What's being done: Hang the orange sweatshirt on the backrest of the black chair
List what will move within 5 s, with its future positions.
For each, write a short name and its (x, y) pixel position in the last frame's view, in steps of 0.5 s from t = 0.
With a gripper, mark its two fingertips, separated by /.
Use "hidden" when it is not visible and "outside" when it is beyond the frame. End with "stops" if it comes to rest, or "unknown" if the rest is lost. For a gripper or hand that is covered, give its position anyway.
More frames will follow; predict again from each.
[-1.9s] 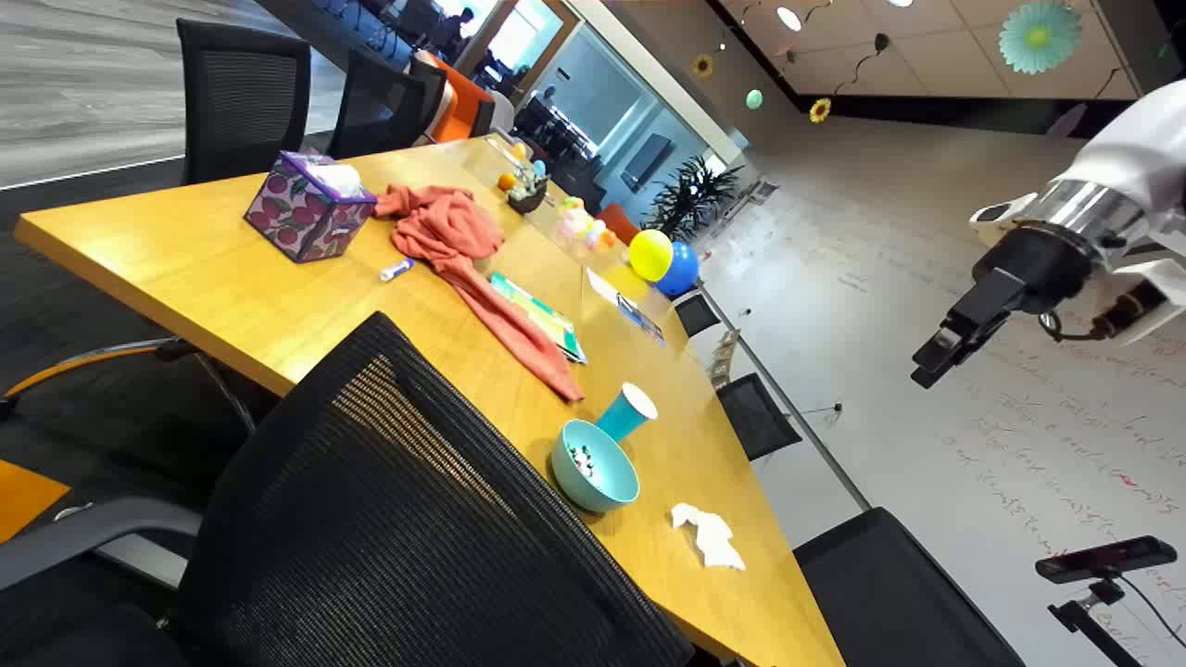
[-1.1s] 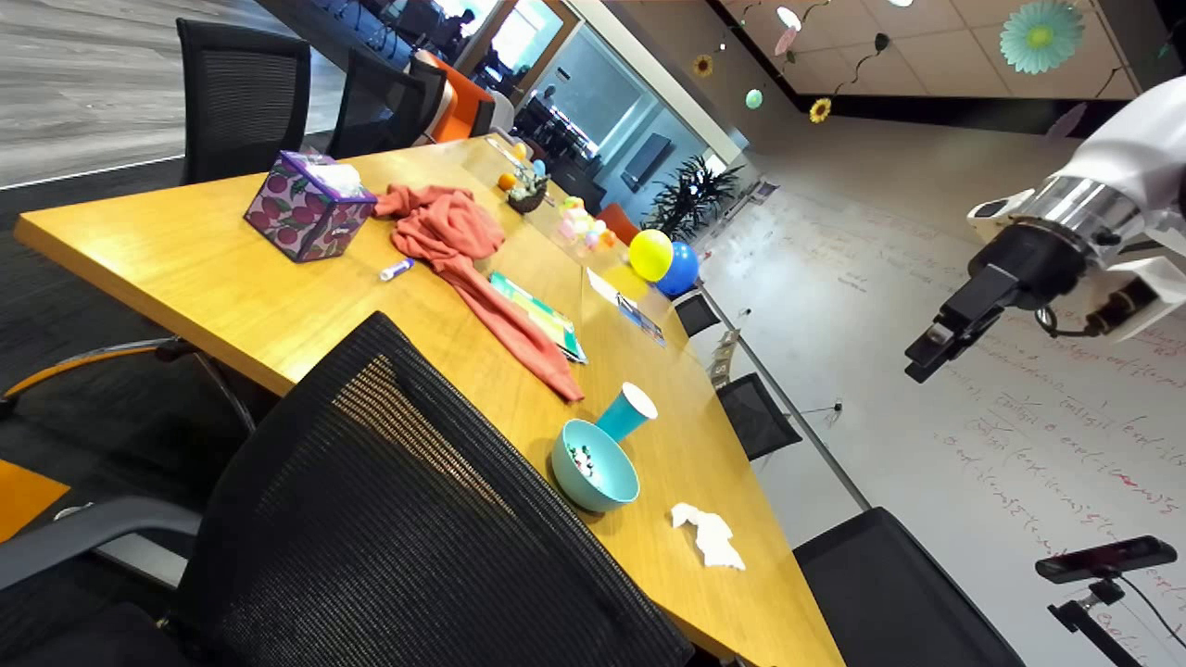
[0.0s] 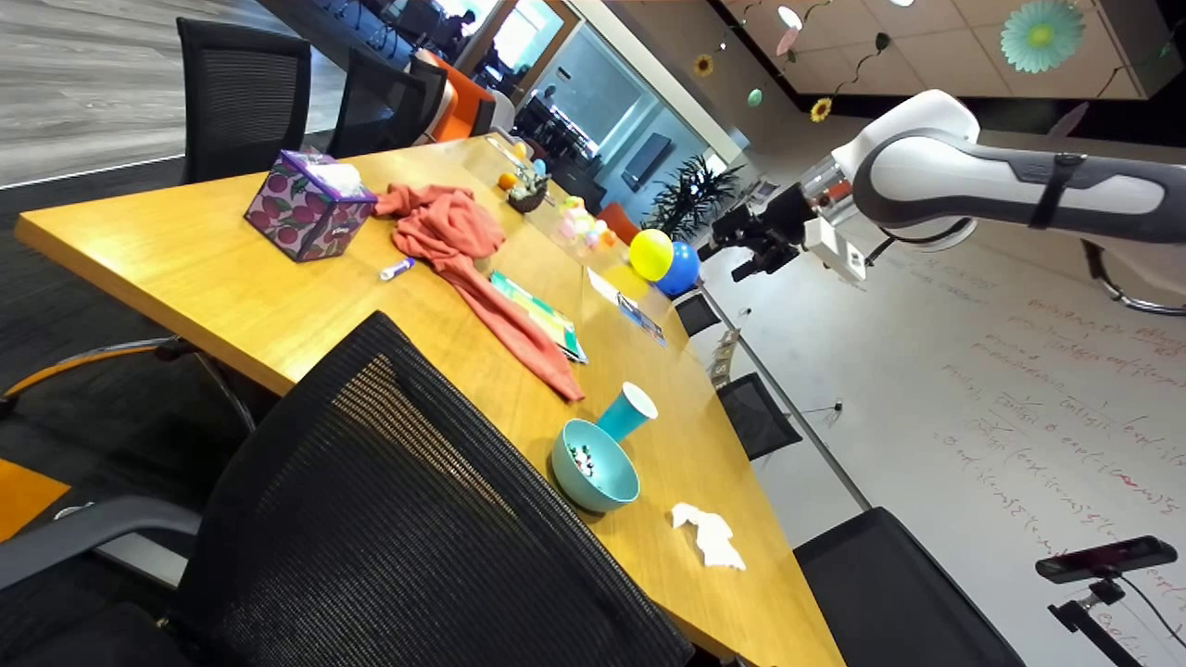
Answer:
gripper: (732, 275)/(701, 257) (729, 271)/(698, 252) (681, 276)/(651, 253) (633, 308)/(603, 286) (613, 331)/(583, 309) (598, 350)/(569, 328) (597, 353)/(566, 331) (580, 377)/(549, 358) (574, 385)/(542, 367) (565, 384)/(543, 372) (555, 376)/(550, 374)

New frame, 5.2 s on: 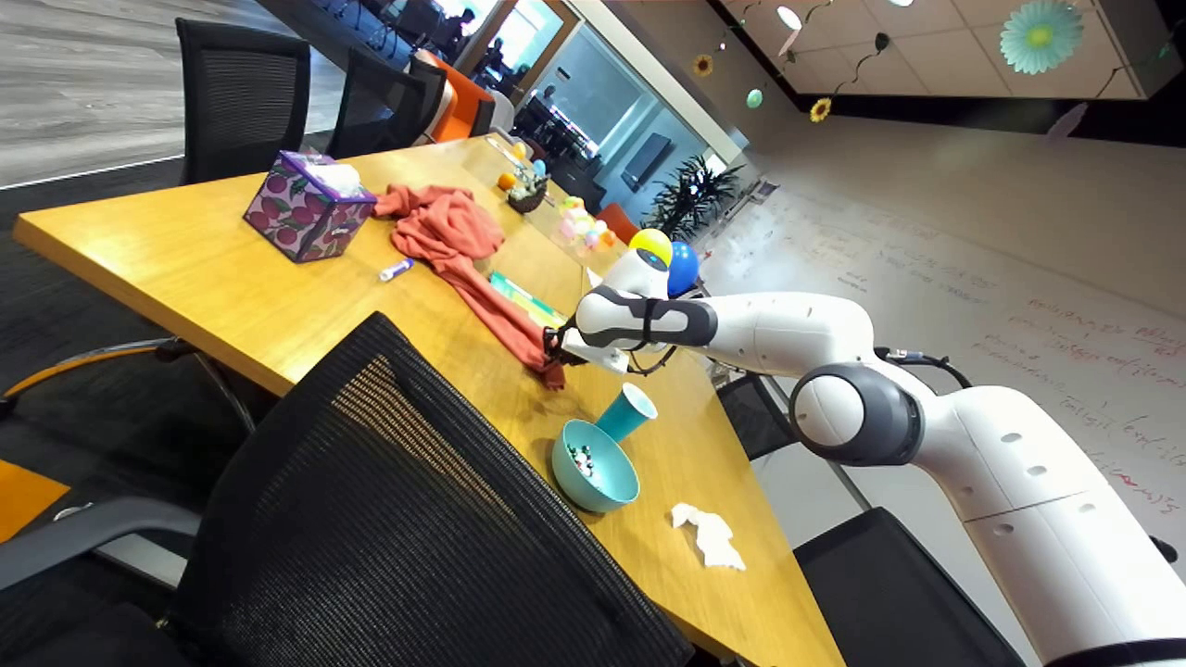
orange sweatshirt: (465, 263) (460, 256) (464, 264) (469, 277) (476, 298) (478, 312) (487, 348) (499, 385) (500, 380) (493, 377) (491, 376)
white and blue marker: (397, 269) (397, 269) (398, 271) (400, 280) (406, 302) (418, 323) (430, 350) (441, 380) stops
gripper: (551, 367)/(547, 365) (534, 333)/(528, 332) (548, 343)/(543, 343) (563, 374)/(559, 373) (584, 395)/(579, 395) (583, 426)/(578, 427) (608, 505)/(603, 506) (643, 560)/(639, 562) (648, 514)/(644, 515) (632, 423)/(620, 424) (606, 360)/(576, 361)

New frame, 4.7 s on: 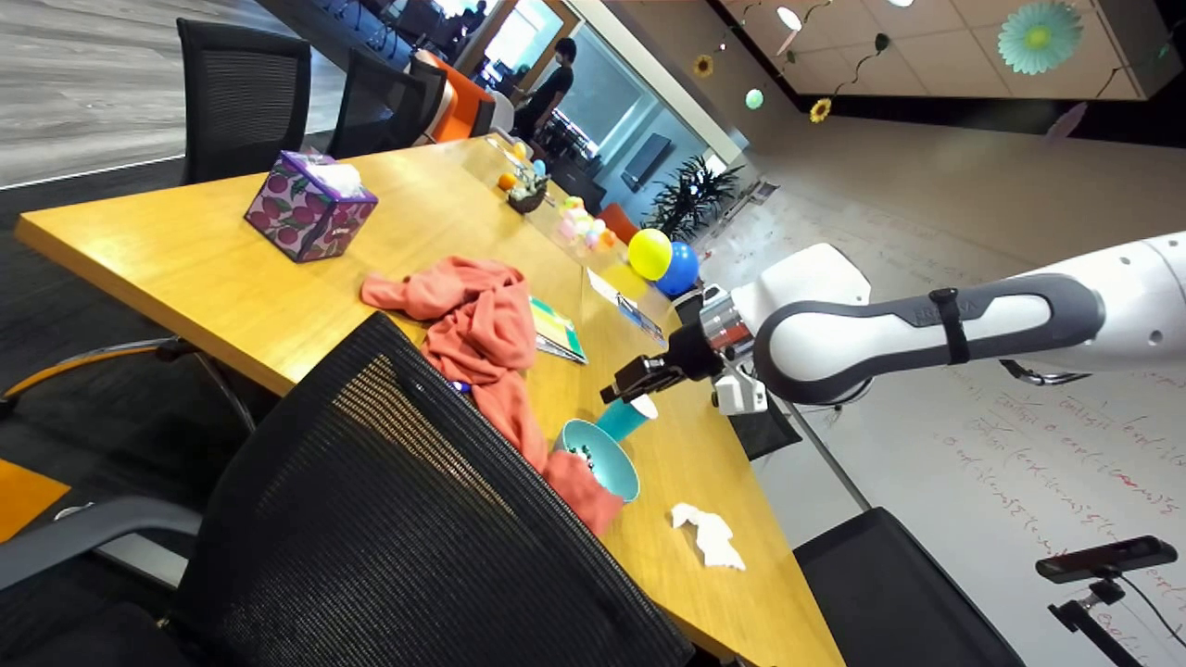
orange sweatshirt: (491, 376) (491, 376) (491, 376) (491, 376) (491, 376) (491, 375) (492, 371) (498, 371) (505, 372) (512, 372) (516, 371)
gripper: (623, 398)/(606, 399) (591, 350)/(559, 350) (534, 328)/(496, 326) (508, 323)/(468, 319) (497, 329)/(471, 326) (488, 323)/(486, 323) (506, 303)/(503, 303) (539, 299)/(537, 300) (591, 324)/(589, 326) (586, 329)/(584, 330) (592, 313)/(590, 314)

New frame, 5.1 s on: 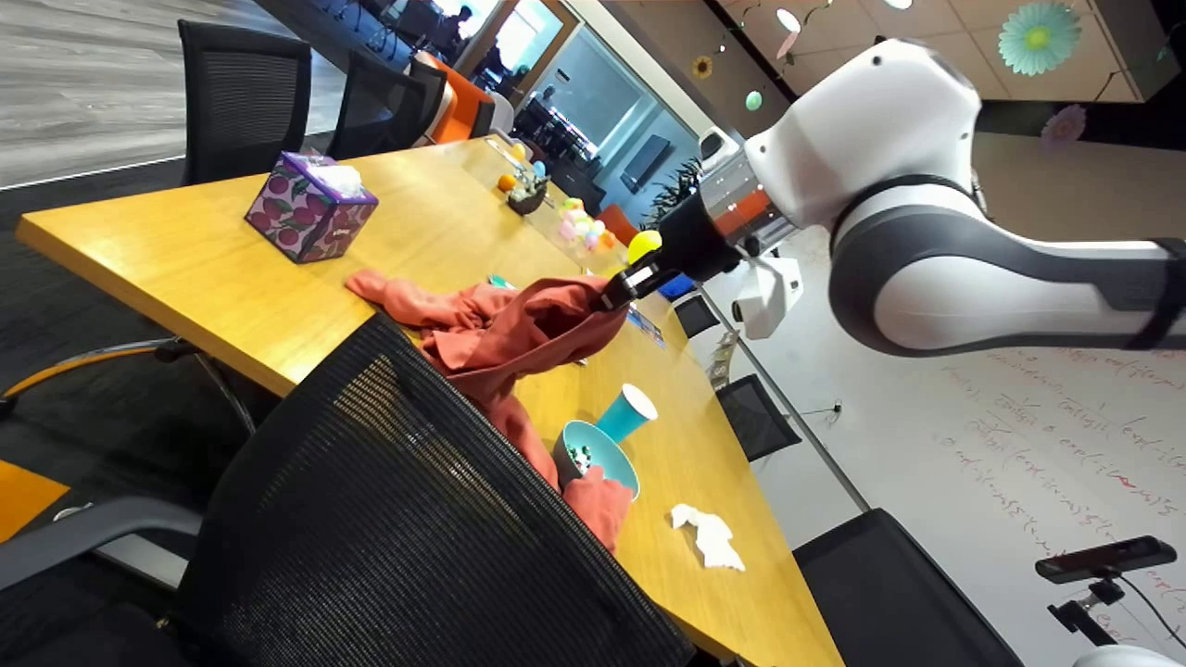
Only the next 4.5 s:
orange sweatshirt: (517, 371) (555, 366) (643, 352) (641, 353) (613, 359) (527, 419) (452, 547) stops
gripper: (598, 307)/(595, 308) (705, 262)/(702, 264) (889, 209)/(885, 213) (1018, 120)/(1014, 125) (792, 190)/(788, 197) (627, 245)/(615, 267) (641, 178)/(595, 266) (709, 112)/(666, 164) (792, 169)/(762, 184) (799, 250)/(768, 271)

